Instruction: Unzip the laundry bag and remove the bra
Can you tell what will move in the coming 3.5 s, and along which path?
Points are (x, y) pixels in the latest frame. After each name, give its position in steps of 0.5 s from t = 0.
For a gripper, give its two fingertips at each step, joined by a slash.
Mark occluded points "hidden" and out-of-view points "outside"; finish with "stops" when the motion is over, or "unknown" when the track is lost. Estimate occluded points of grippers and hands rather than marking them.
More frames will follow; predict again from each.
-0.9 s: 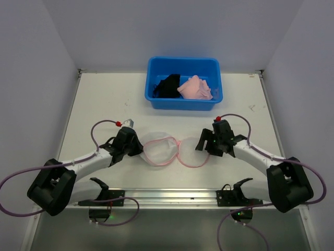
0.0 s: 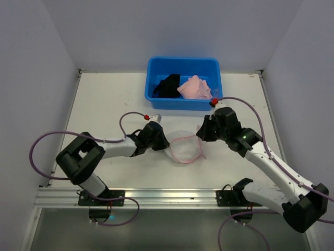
robot's left gripper: (169, 145)/(169, 145) (175, 148)/(175, 148) (165, 148)/(172, 145) (151, 150)/(164, 143) (141, 146)/(155, 140) (132, 134)/(148, 129) (103, 118)/(120, 110) (51, 104)/(76, 97)
robot's right gripper: (198, 134)/(198, 134) (173, 145)/(173, 145) (170, 144)/(170, 144) (166, 151)/(167, 151) (162, 146)/(173, 145) (167, 131)/(183, 129) (235, 95)/(254, 101) (266, 120)/(291, 121)

